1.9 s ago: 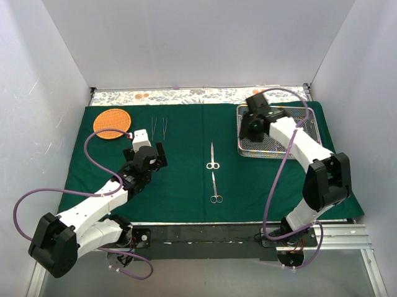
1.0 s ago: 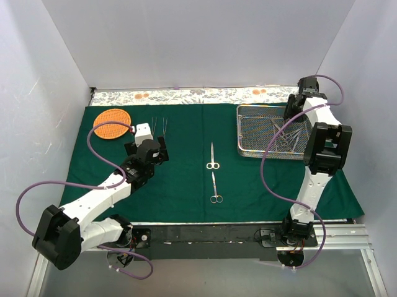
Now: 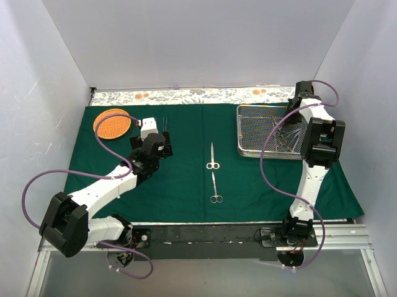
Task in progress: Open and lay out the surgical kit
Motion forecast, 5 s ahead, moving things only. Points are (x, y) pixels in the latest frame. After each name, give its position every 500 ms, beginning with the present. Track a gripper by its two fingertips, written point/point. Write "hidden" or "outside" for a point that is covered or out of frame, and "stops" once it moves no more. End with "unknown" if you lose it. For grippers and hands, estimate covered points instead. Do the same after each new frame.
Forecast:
small steel tweezers: (277, 127) (278, 129) (272, 127) (248, 117) (214, 122) (201, 124) hidden hidden (185, 126) (183, 128) (178, 129)
robot's left gripper: (144, 147)/(165, 144) (146, 146)/(167, 143) (148, 145)/(169, 142) (172, 123)/(193, 124) (183, 115)/(201, 110) (189, 123)/(202, 117) (192, 125)/(197, 122) (194, 124)/(195, 124) (182, 117)/(182, 117) (186, 122)/(186, 122) (178, 123)/(179, 123)
robot's right gripper: (287, 123)/(288, 123) (286, 129)/(286, 129) (272, 132)/(272, 132) (247, 111)/(247, 111) (215, 120)/(215, 120) (202, 125)/(202, 125) (199, 127)/(199, 127) (194, 133)/(199, 129) (209, 142)/(227, 133) (227, 143)/(246, 138) (229, 145)/(247, 140)

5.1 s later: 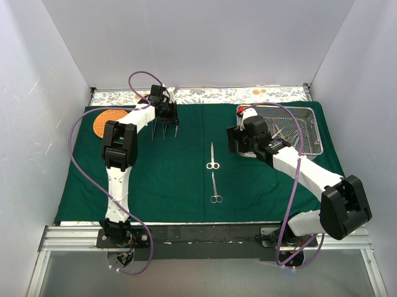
robot's left gripper: (178, 123)/(179, 123) (175, 124)/(178, 124) (174, 124)/(178, 123) (168, 124)/(179, 121) (172, 133)/(184, 130) (172, 138)/(184, 135) (175, 138)/(187, 136) (173, 138)/(186, 136) (151, 132)/(171, 127) (144, 142)/(165, 136) (145, 142)/(166, 137)
robot's right gripper: (230, 145)/(248, 140) (231, 144)/(249, 140) (231, 144)/(248, 140) (239, 141)/(257, 138) (243, 139)/(261, 137) (245, 138)/(264, 136) (246, 137)/(265, 135) (251, 135)/(270, 134) (274, 120)/(290, 124) (281, 124)/(289, 128) (278, 131)/(283, 134)

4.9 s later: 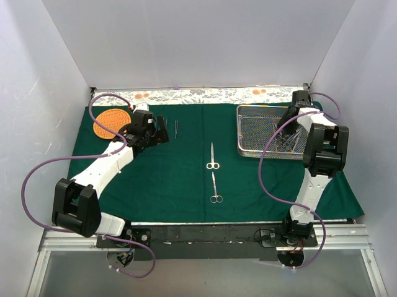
small steel tweezers: (278, 133) (276, 133) (276, 133) (275, 133) (275, 133) (274, 132) (274, 132) (271, 131) (269, 136) (263, 134) (245, 123)
robot's left gripper: (145, 142)/(166, 136) (146, 141)/(166, 136) (146, 142)/(166, 137) (146, 142)/(167, 138) (147, 143)/(167, 138) (147, 143)/(167, 138) (147, 144)/(167, 139) (147, 145)/(168, 140) (151, 145)/(171, 140) (154, 144)/(174, 139) (168, 124)/(186, 118)
robot's right gripper: (279, 129)/(284, 132) (274, 132)/(278, 134) (274, 127)/(278, 129) (273, 134)/(278, 137) (273, 131)/(278, 133) (271, 130)/(275, 133) (274, 133)/(275, 134) (274, 137)/(274, 137) (269, 142)/(269, 142) (265, 140)/(265, 140) (247, 124)/(247, 124)

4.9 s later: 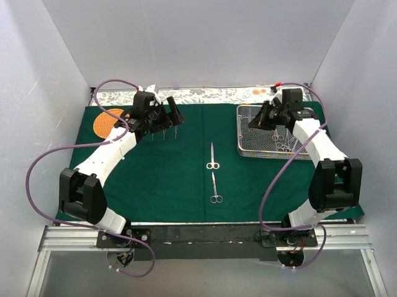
small steel tweezers: (249, 123) (220, 124) (214, 126) (212, 126) (205, 124) (190, 126) (187, 128) (183, 129) stops
robot's left gripper: (167, 126)/(185, 119) (200, 123)/(215, 118) (213, 123)/(219, 121) (214, 123)/(215, 122) (208, 119)/(208, 119) (187, 122)/(188, 122) (183, 127)/(184, 126) (182, 127)/(184, 127) (180, 125)/(188, 124) (164, 115)/(183, 112) (142, 140)/(164, 136)
robot's right gripper: (249, 125)/(249, 125) (220, 129)/(220, 129) (214, 130)/(214, 130) (213, 130)/(214, 130) (219, 134)/(234, 133) (232, 137)/(250, 136) (234, 137)/(252, 137) (234, 138)/(251, 139) (240, 134)/(258, 135) (271, 120)/(287, 123) (275, 124)/(284, 124)

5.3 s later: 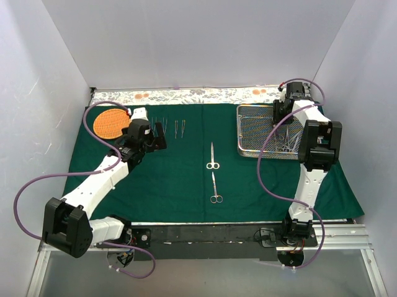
steel ring-handled scissors: (277, 132) (277, 132) (277, 132) (278, 134) (278, 135) (279, 135) (277, 138) (275, 140) stops
robot's left gripper: (141, 143)/(162, 140) (141, 145)/(162, 142) (137, 154)/(159, 152) (138, 149)/(159, 147) (139, 149)/(160, 147) stops
robot's right gripper: (274, 123)/(280, 124) (273, 126)/(276, 126) (275, 127)/(275, 127) (278, 129)/(278, 129) (279, 131)/(282, 131) (282, 133)/(285, 134) (281, 135)/(281, 135) (272, 145)/(272, 145) (272, 140)/(275, 140) stops

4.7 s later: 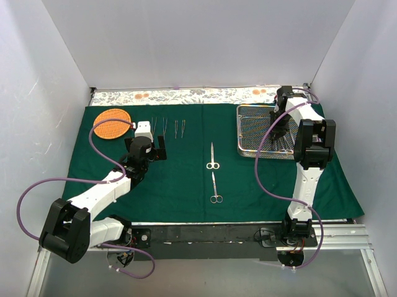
steel ring-handled scissors: (273, 141) (273, 141) (273, 141) (272, 142) (271, 142) (265, 133) (253, 127) (210, 144) (199, 158) stops
robot's right gripper: (271, 139)/(275, 139) (270, 139)/(274, 140) (270, 137)/(275, 138) (270, 140)/(275, 140) (271, 140)/(271, 140) (265, 127)/(265, 127) (261, 113)/(261, 113) (210, 136)/(210, 136) (200, 150)/(200, 150) (200, 151)/(200, 151) (196, 151)/(200, 151)

